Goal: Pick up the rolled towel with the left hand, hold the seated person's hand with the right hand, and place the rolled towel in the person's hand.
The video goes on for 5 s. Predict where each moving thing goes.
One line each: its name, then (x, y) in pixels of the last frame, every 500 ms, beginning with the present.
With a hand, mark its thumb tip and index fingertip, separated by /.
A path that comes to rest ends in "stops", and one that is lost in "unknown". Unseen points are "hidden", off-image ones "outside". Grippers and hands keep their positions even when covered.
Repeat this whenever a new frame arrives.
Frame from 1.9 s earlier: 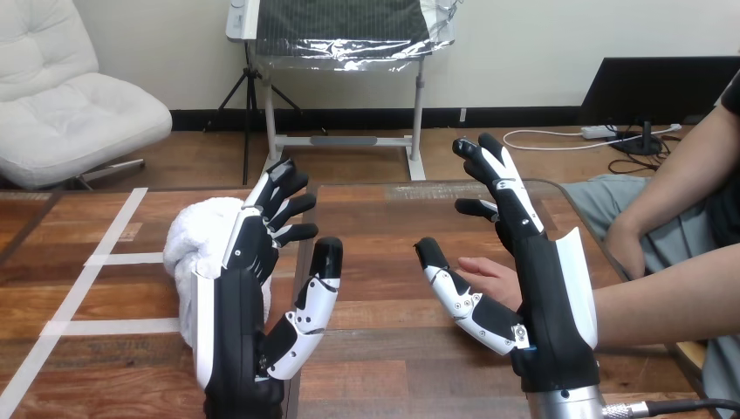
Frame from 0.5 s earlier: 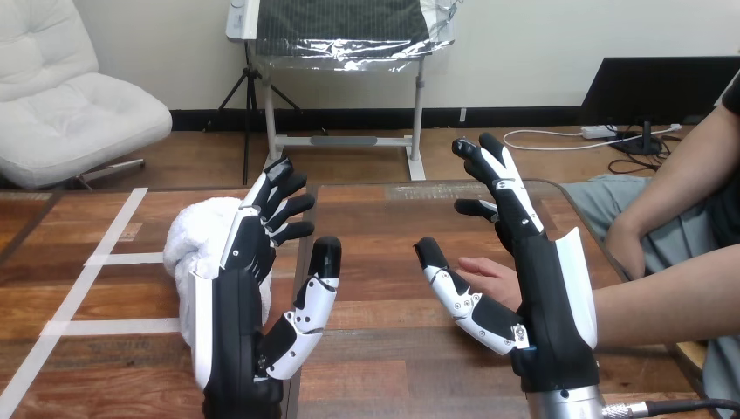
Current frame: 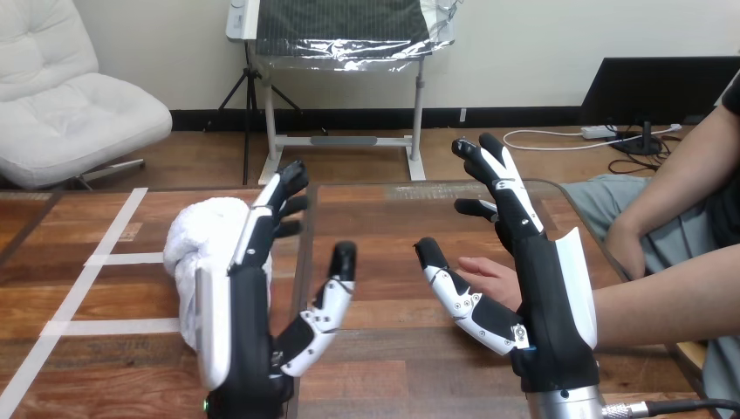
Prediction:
left robot hand: (346, 244)/(299, 164) (334, 249)/(279, 167) (305, 213)/(236, 128) (280, 180)/(200, 94) (276, 162)/(191, 76) (280, 165)/(195, 94) (286, 177)/(201, 128) (294, 191)/(203, 163) (295, 203)/(204, 185) (290, 225)/(203, 213) (283, 250)/(201, 240)
right robot hand: (423, 242)/(456, 145) (423, 242)/(456, 145) (423, 242)/(455, 145) (422, 242)/(454, 145) (423, 242)/(454, 147) (422, 243)/(454, 149) (420, 245)/(452, 151) (419, 246)/(450, 153) (417, 248)/(448, 155) (417, 250)/(449, 156) (416, 253)/(445, 161)

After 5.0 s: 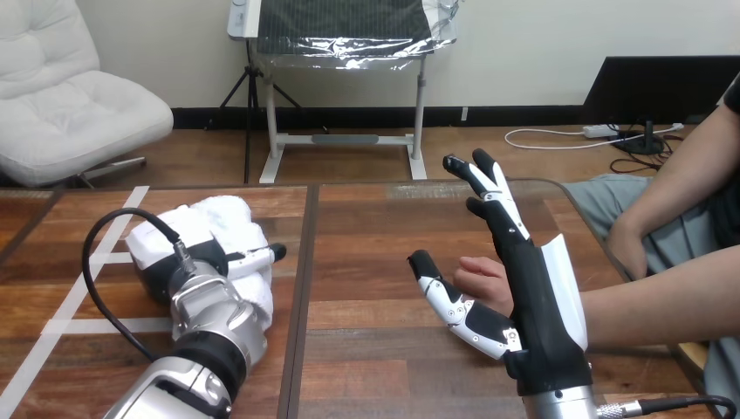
rolled white towel: (222, 272) (222, 272) (222, 272) (221, 273) (226, 278) (234, 284) (238, 286) (241, 287) (246, 286) (259, 284) (278, 281)
left robot hand: (283, 250)/(201, 240) (284, 253)/(203, 243) (285, 253)/(205, 244) (279, 248)/(201, 242) (273, 247)/(200, 241) (273, 249)/(206, 241) (271, 254)/(214, 239) (275, 255)/(219, 236) (278, 256)/(228, 231) (285, 255)/(243, 222) (302, 250)/(261, 225)
right robot hand: (416, 253)/(445, 161) (415, 254)/(443, 163) (416, 253)/(444, 161) (416, 253)/(443, 160) (415, 253)/(440, 162) (414, 255)/(438, 165) (414, 256)/(436, 167) (414, 257)/(434, 169) (414, 258)/(432, 172) stops

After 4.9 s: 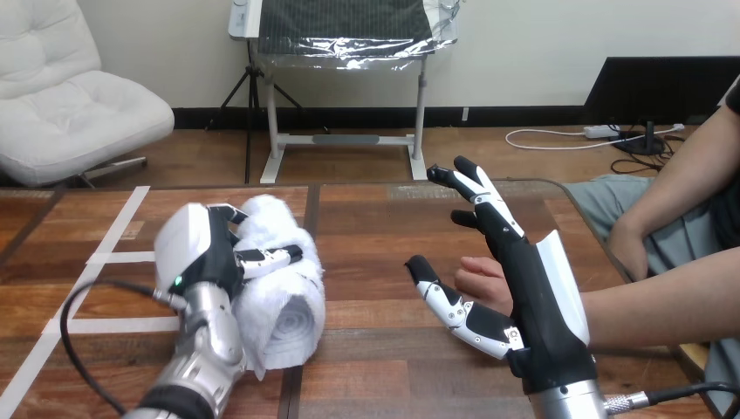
rolled white towel: (275, 281) (291, 279) (310, 284) (323, 273) (325, 248) (326, 237) (322, 233) (315, 230) (313, 243) (320, 264) (328, 277)
left robot hand: (301, 251)/(259, 223) (306, 245)/(269, 230) (316, 247)/(280, 239) (319, 235)/(285, 233) (312, 209)/(284, 215) (303, 197)/(284, 207) (294, 191)/(282, 204) (283, 187)/(277, 202) (280, 198)/(277, 215) (288, 218)/(286, 233) (298, 228)/(295, 244)
right robot hand: (413, 259)/(429, 174) (413, 259)/(429, 174) (414, 259)/(430, 174) (414, 258)/(430, 173) (415, 258)/(431, 172) (419, 257)/(436, 172) (429, 253)/(447, 170) (447, 253)/(465, 168) (474, 262)/(491, 171) (511, 286)/(520, 185) (552, 315)/(548, 206)

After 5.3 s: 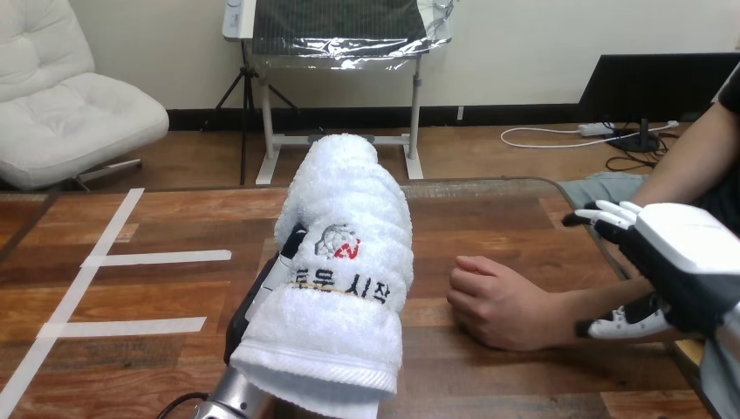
left robot hand: (303, 229)/(299, 245) (303, 224)/(299, 242) (302, 222)/(299, 239) (301, 221)/(298, 238) (298, 219)/(296, 236) (296, 216)/(294, 234) (294, 218)/(292, 235) stops
right robot hand: (578, 330)/(564, 221) (594, 345)/(570, 242) (591, 358)/(557, 262) (589, 364)/(544, 273) (589, 372)/(539, 280) (591, 377)/(540, 287) (596, 373)/(551, 282) (601, 370)/(562, 278) (606, 366)/(572, 273) (607, 368)/(576, 276) (607, 372)/(575, 286)

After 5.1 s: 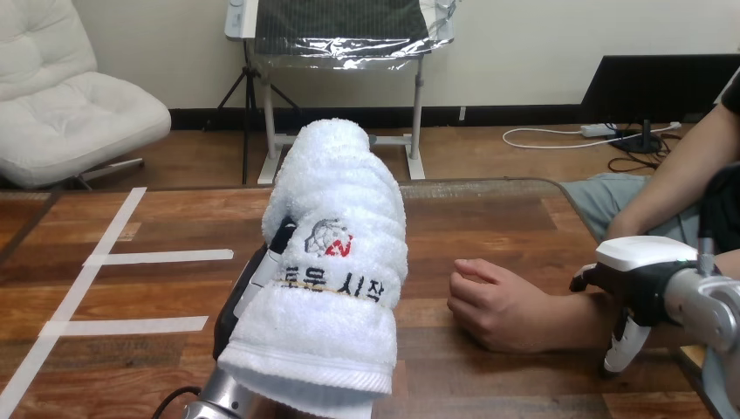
rolled white towel: (324, 270) (323, 271) (319, 274) (318, 275) (318, 274) (318, 274) (318, 274) (318, 274) (320, 277) (324, 284) (333, 294)
left robot hand: (291, 221)/(289, 237) (290, 221)/(288, 237) (287, 226)/(284, 242) (286, 227)/(283, 243) (286, 226)/(283, 242) (286, 226)/(283, 242) (285, 226)/(283, 242) (285, 226)/(283, 242) (287, 228)/(285, 244) (293, 238)/(291, 251) (304, 249)/(300, 261)
right robot hand: (607, 373)/(575, 288) (606, 372)/(577, 291) (601, 370)/(577, 293) (601, 371)/(580, 293) (599, 369)/(580, 291) (598, 364)/(580, 291) (599, 364)/(579, 291) (593, 364)/(578, 291) (589, 364)/(580, 291) stops

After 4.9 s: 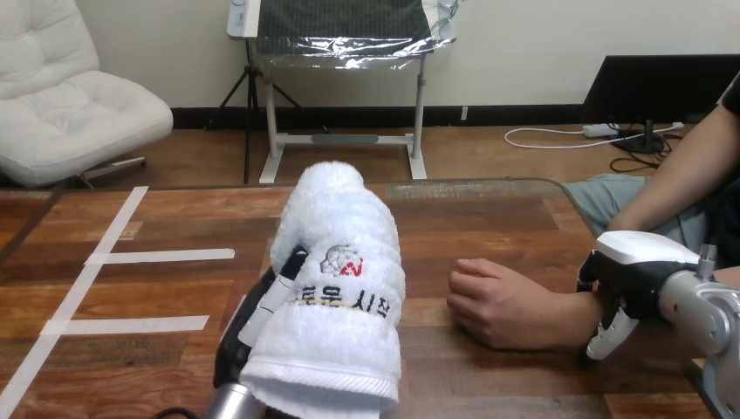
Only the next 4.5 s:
rolled white towel: (332, 294) (336, 296) (338, 297) (337, 293) (346, 295) (353, 296) (365, 296) (382, 295) (404, 294) (417, 293)
left robot hand: (303, 249)/(299, 260) (307, 250)/(303, 263) (311, 250)/(306, 264) (312, 245)/(306, 260) (321, 246)/(315, 260) (331, 247)/(325, 261) (346, 248)/(337, 258) (367, 245)/(355, 254) (391, 245)/(377, 250) (405, 246)/(391, 246)
right robot hand: (590, 359)/(582, 289) (588, 356)/(583, 285) (587, 353)/(585, 281) (585, 346)/(585, 273) (580, 335)/(582, 260) (576, 323)/(580, 247) (574, 313)/(578, 235) (572, 308)/(577, 228) (571, 306)/(576, 225) (574, 303)/(579, 221)
human hand on the left: (471, 267)/(456, 270) (464, 260)/(445, 269) (458, 253)/(434, 266) (458, 243)/(425, 255) (452, 229)/(417, 240) (449, 218)/(413, 221) (447, 215)/(408, 205) (442, 222)/(397, 201) (439, 227)/(387, 207) (438, 226)/(395, 215)

